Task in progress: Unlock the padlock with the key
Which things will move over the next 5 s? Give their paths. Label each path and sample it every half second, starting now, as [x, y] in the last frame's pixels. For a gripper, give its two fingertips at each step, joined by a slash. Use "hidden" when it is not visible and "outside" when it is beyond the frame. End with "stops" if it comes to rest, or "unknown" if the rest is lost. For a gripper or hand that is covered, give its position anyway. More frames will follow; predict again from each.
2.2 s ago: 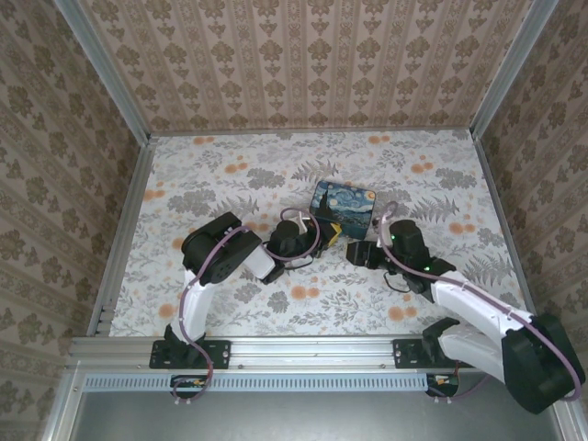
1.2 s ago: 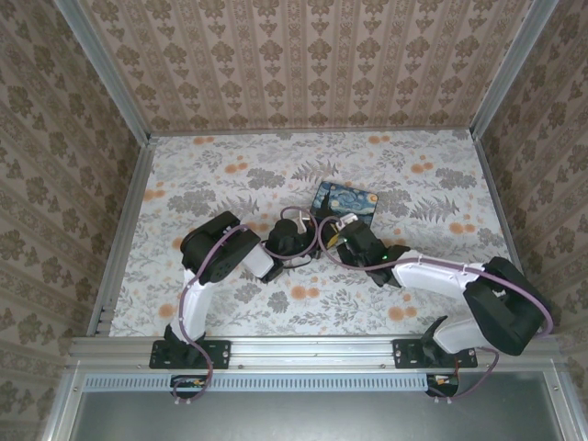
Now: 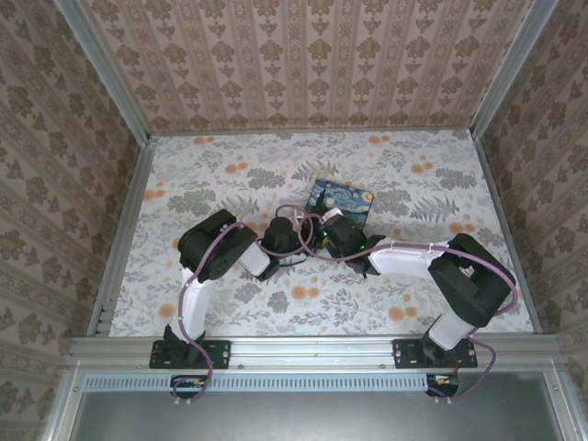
Starry Night tin box: [339, 208] [336, 206] [335, 206] [335, 207] [333, 205] [329, 201] [330, 201] [329, 201] [329, 201] [332, 200] [335, 202]
small blue padlock: hidden hidden hidden [332, 233] [335, 233] [335, 229] [335, 228] [335, 228] [335, 228] [338, 228] [344, 229]
robot's left gripper: [334, 231]/[334, 230] [332, 229]/[332, 228] [332, 230]/[332, 229] [332, 235]/[333, 234] [326, 247]/[330, 239] [316, 235]/[321, 225] [305, 188]/[317, 181] [286, 193]/[302, 186] [285, 193]/[300, 186] [282, 197]/[299, 192] [297, 199]/[317, 203]
robot's right gripper: [341, 236]/[343, 235] [336, 236]/[338, 235] [332, 239]/[345, 237] [336, 239]/[349, 242] [339, 224]/[350, 229] [340, 215]/[350, 221] [343, 227]/[352, 230] [336, 229]/[345, 231] [334, 231]/[339, 232] [338, 231]/[338, 231] [343, 233]/[344, 233]

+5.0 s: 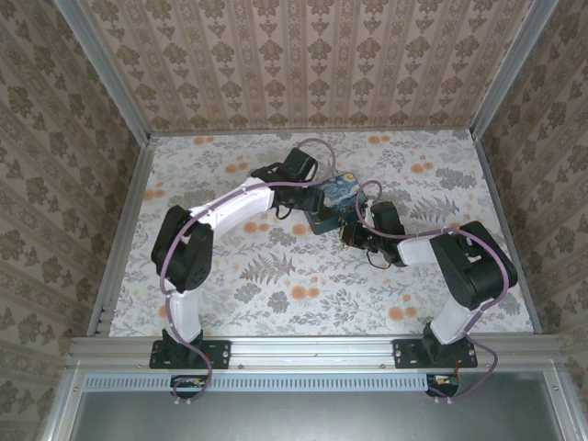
small blue padlock: [344, 229] [349, 229] [351, 228] [354, 225] [355, 220] [356, 215] [361, 208] [364, 205] [335, 236] [307, 266] [308, 274]
small silver key: [344, 243] [347, 243] [348, 241] [350, 236] [351, 230] [352, 223] [356, 216] [360, 214] [333, 246] [306, 278] [306, 285]
robot's left gripper: [297, 199]/[317, 203] [305, 204]/[324, 211] [308, 205]/[327, 213] [314, 204]/[330, 211] [317, 203]/[332, 210] [318, 202]/[333, 209] [319, 202]/[333, 209] [319, 202]/[335, 209] [307, 203]/[330, 212] [273, 188]/[305, 194] [261, 203]/[292, 206]
robot's right gripper: [343, 233]/[344, 233] [349, 232]/[350, 232] [350, 230]/[351, 230] [353, 225]/[354, 226] [354, 221]/[354, 221] [356, 215]/[357, 216] [361, 209]/[362, 209] [368, 206]/[368, 207] [349, 234]/[350, 235] [304, 282]/[304, 282] [307, 270]/[313, 272]

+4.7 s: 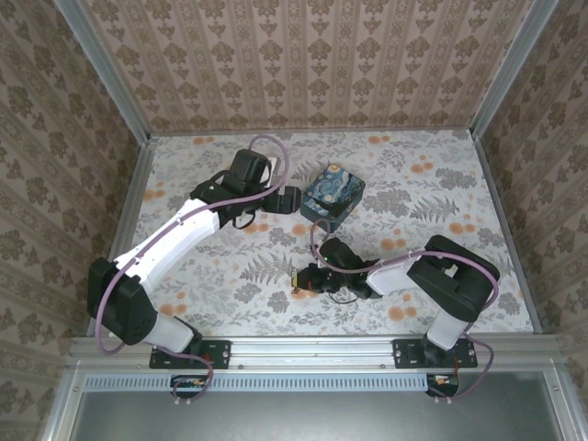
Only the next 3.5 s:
small blue padlock: [296, 278] [314, 272] stops
small silver key: [295, 290] [311, 283] stops
robot's left gripper: [264, 194]/[296, 198] [258, 202]/[290, 205] [215, 195]/[249, 192] [172, 190]/[209, 185] [157, 212]/[191, 205] [174, 214]/[206, 211] stops
robot's right gripper: [296, 282]/[297, 282] [323, 256]/[337, 263] [376, 199]/[397, 212] [407, 178]/[438, 188] [407, 199]/[439, 206] [401, 207]/[432, 211] [398, 200]/[430, 203] [396, 201]/[427, 203]

